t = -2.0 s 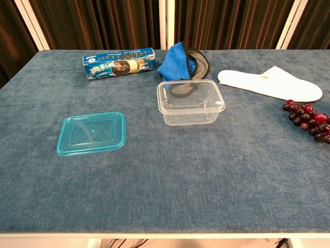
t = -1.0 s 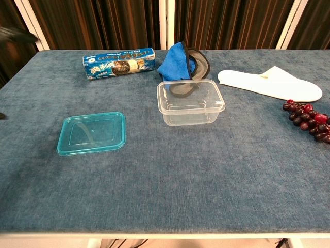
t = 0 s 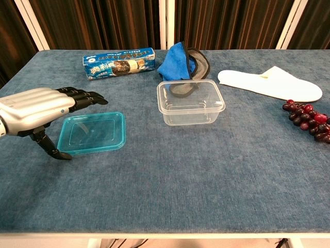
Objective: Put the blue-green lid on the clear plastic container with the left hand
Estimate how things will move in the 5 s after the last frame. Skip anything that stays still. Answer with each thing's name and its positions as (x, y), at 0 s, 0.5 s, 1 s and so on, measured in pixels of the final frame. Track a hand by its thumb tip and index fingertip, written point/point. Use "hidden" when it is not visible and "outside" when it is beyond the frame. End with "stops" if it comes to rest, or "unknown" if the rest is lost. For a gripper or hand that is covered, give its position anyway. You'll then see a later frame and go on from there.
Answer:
blue-green lid: (92, 133) (93, 126) (94, 123) (94, 123) (94, 123) (94, 117) (110, 97) (163, 83) (202, 95) (189, 93) (174, 85)
left robot hand: (71, 158)/(107, 103) (68, 143)/(99, 91) (74, 137)/(106, 88) (81, 142)/(113, 97) (81, 144)/(111, 104) (81, 139)/(111, 100) (97, 119)/(126, 78) (147, 108)/(179, 62) (184, 119)/(220, 73) (172, 114)/(206, 72) (162, 105)/(187, 65)

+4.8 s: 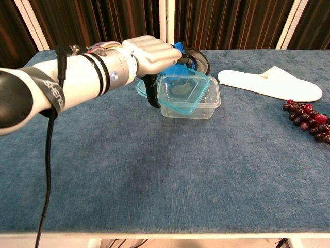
blue-green lid: (174, 87) (174, 81) (184, 82) (196, 84) (195, 87) (190, 87) (190, 89) (190, 90) (192, 91) stops
left robot hand: (159, 107)/(190, 67) (166, 101)/(184, 63) (181, 103)/(190, 65) (196, 105)/(199, 68) (195, 108)/(197, 70) (190, 108)/(193, 71) (190, 110)/(193, 72) (190, 111)/(193, 73) (191, 111)/(195, 74) (193, 112)/(197, 74) (197, 120)/(213, 82)

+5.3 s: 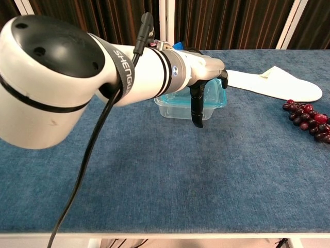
blue-green lid: (193, 90) (191, 90) (189, 90) (190, 90) (187, 90) (186, 89) (185, 89) (186, 90) stops
left robot hand: (201, 127)/(225, 88) (193, 126)/(216, 88) (188, 127)/(210, 89) (191, 128)/(213, 90) (183, 116)/(204, 78) (159, 110)/(179, 77) (156, 113)/(177, 81) (158, 116)/(180, 82) (151, 125)/(176, 89) (145, 133)/(171, 97) (134, 116)/(154, 77)

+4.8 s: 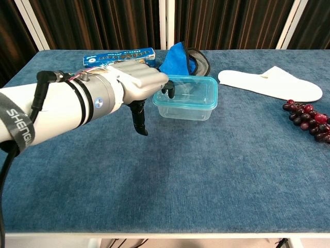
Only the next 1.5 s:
left robot hand: (147, 135)/(171, 98) (113, 88)/(129, 46) (93, 59)/(104, 14) outside

